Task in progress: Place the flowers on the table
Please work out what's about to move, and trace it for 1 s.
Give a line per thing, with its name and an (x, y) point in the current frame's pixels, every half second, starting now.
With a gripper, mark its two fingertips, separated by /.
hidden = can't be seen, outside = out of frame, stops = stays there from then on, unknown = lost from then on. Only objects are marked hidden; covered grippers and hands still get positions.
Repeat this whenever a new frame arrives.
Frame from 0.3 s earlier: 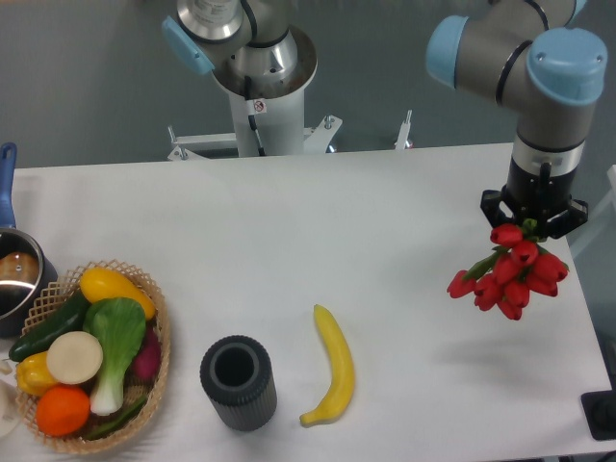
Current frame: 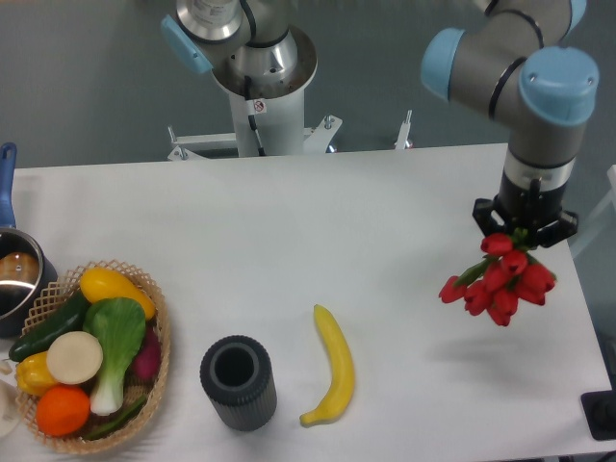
red tulip bouquet: (500, 277) (444, 313) (412, 334)
black robot gripper: (513, 241)/(526, 244) (460, 283)/(473, 286) (413, 294)/(447, 303)

